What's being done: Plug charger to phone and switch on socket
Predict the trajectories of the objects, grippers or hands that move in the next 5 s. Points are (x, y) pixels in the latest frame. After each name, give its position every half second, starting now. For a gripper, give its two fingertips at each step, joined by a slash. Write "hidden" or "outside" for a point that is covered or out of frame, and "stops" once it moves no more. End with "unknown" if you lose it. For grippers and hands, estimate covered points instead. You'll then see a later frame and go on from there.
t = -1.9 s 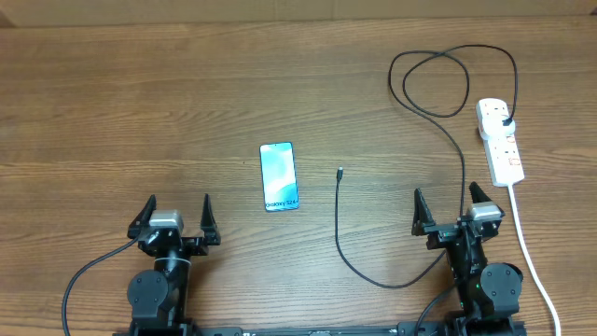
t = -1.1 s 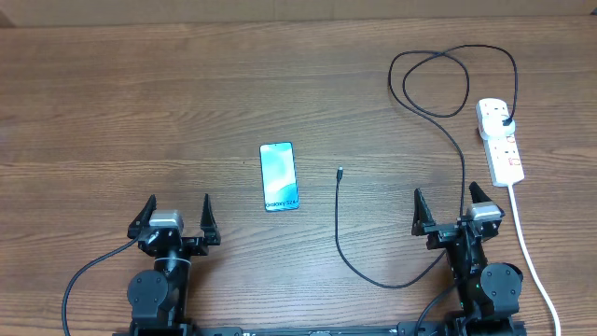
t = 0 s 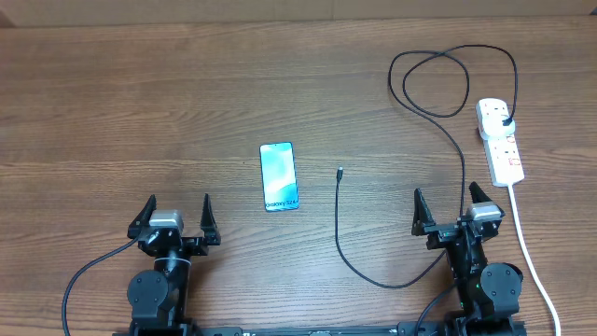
robot's left gripper: (156, 198)/(206, 197) (156, 198)/(206, 197) (197, 193)/(234, 202) (190, 183)/(216, 205) (174, 140)/(223, 133) (219, 145)/(275, 136) (232, 143)/(284, 135) (246, 154)/(293, 149) (248, 163)/(294, 154) (253, 167)/(296, 158) (257, 161)/(300, 151)

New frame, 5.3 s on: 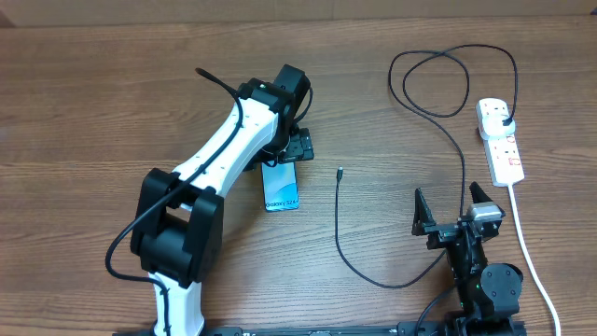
robot's left gripper: (256, 166)/(299, 158) (260, 174)/(301, 171) (258, 171)/(299, 167) (257, 176)/(298, 172) (258, 176)/(299, 172) (257, 180)/(298, 176) (257, 180)/(297, 176) (257, 180)/(297, 176) (258, 181)/(296, 177) stops

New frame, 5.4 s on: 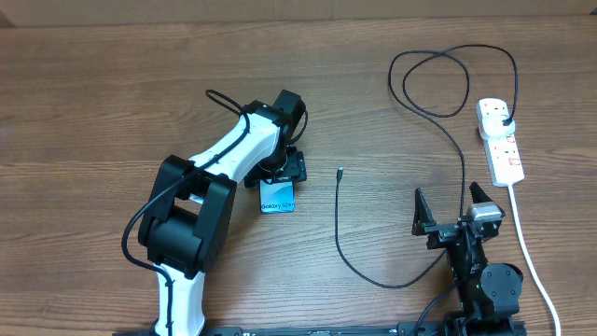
blue-screen Galaxy phone: (276, 178) (276, 180) (275, 181) (284, 187) (290, 186) (290, 169) (290, 152) (292, 141) (293, 138) stops
robot's left gripper: (259, 186)/(294, 181) (260, 186)/(293, 183) (258, 188)/(292, 186) (269, 203)/(302, 199) (280, 195)/(304, 174) (286, 184)/(303, 154) (286, 167)/(296, 133) (290, 155)/(294, 119) stops

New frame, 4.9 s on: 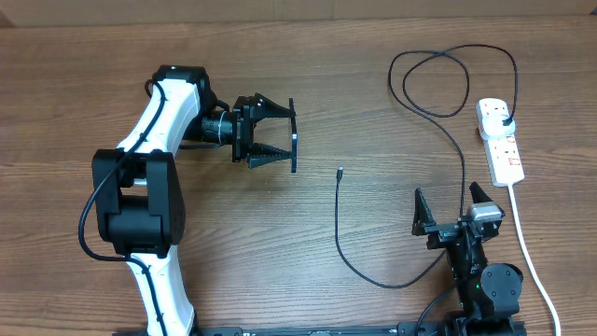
robot's right gripper: (419, 191)/(470, 184) (419, 191)/(470, 184) (396, 203)/(436, 187) (377, 240)/(390, 210) (400, 223)/(436, 211) (395, 213)/(427, 205) (397, 190)/(439, 204) (336, 190)/(378, 185) (287, 170)/(341, 162) (276, 151)/(321, 148) (280, 140)/(310, 139)

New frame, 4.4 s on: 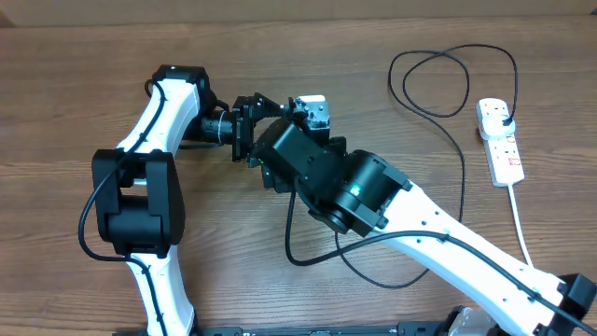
robot's left gripper: (291, 150)/(294, 114) (290, 149)/(292, 113) (290, 149)/(292, 113) (290, 149)/(292, 113) (290, 150)/(292, 113) (290, 152)/(293, 109) (291, 148)/(292, 107) (291, 137)/(292, 115) (289, 130)/(289, 117) (287, 125)/(287, 119) (289, 124)/(289, 122)
robot's right gripper: (275, 154)/(320, 150) (278, 142)/(310, 141) (285, 138)/(305, 137) (290, 138)/(301, 138) (293, 138)/(297, 138) (295, 139)/(295, 139) (303, 130)/(303, 130) (301, 129)/(301, 129) (292, 131)/(292, 131) (290, 128)/(290, 129) (306, 101)/(321, 149)

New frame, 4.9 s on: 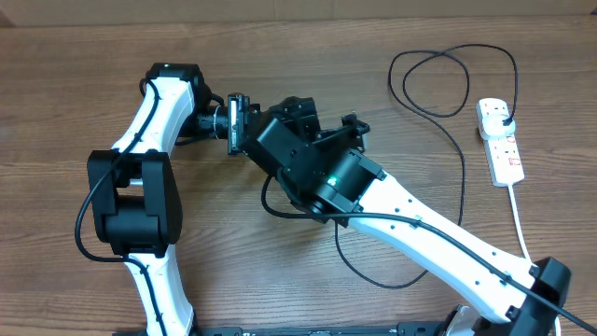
blue-screen Galaxy phone: hidden (284, 133) (229, 119) (224, 123) (222, 124) (222, 123) (222, 123) (222, 123) (226, 111) (251, 69) (257, 70)
black charger cable plug: hidden (340, 174) (340, 174) (340, 174) (340, 174) hidden hidden hidden hidden (300, 133) (286, 136)
robot's left gripper: (289, 125)/(289, 124) (285, 133)/(286, 133) (229, 124)/(230, 123) (221, 127)/(222, 126) (222, 129)/(223, 128) (222, 128)/(223, 128) (222, 128)/(223, 128) (222, 128)/(223, 127) (222, 122)/(223, 122) (251, 73)/(252, 73) (260, 69)/(261, 69)
robot's right gripper: (295, 105)/(306, 148) (406, 129)/(447, 171) (358, 145)/(404, 169) (332, 161)/(367, 168) (333, 165)/(351, 169) (334, 183)/(349, 185) (338, 183)/(344, 184) (339, 183)/(342, 184) (336, 177)/(336, 177) (301, 144)/(301, 144) (284, 153)/(284, 153)

